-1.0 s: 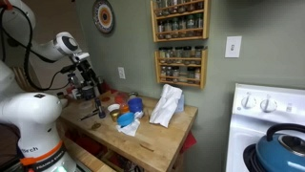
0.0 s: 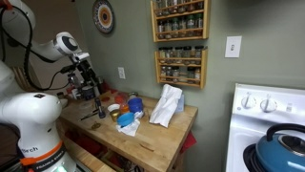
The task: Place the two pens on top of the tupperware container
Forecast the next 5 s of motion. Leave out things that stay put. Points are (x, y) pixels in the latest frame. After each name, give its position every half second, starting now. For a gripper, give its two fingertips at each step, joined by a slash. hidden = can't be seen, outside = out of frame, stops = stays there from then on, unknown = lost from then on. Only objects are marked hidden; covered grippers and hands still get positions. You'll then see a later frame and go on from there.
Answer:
gripper: (94, 85)/(97, 82) (87, 92)/(87, 87) (79, 102)/(77, 98) (80, 103)/(76, 100) (81, 108)/(76, 105) (84, 112)/(78, 108) (87, 115)/(81, 112) (88, 117)/(83, 114) (90, 118)/(85, 115) (90, 117)/(88, 116) (89, 117)/(88, 116)

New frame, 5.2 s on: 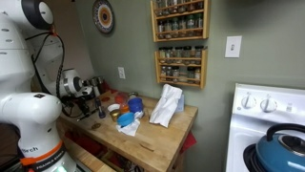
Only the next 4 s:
black pen: (88, 115) (85, 110) (83, 102) (84, 101) stops
gray and black pen: (87, 115) (84, 110) (82, 102) (83, 101) stops
gripper: (88, 116)/(86, 115) (86, 110)/(84, 110) (84, 102)/(81, 101) (81, 104)/(79, 103) (83, 103)/(80, 103) (85, 103)/(82, 103) (88, 103)/(82, 103) (89, 99)/(80, 98) (84, 95)/(77, 92)

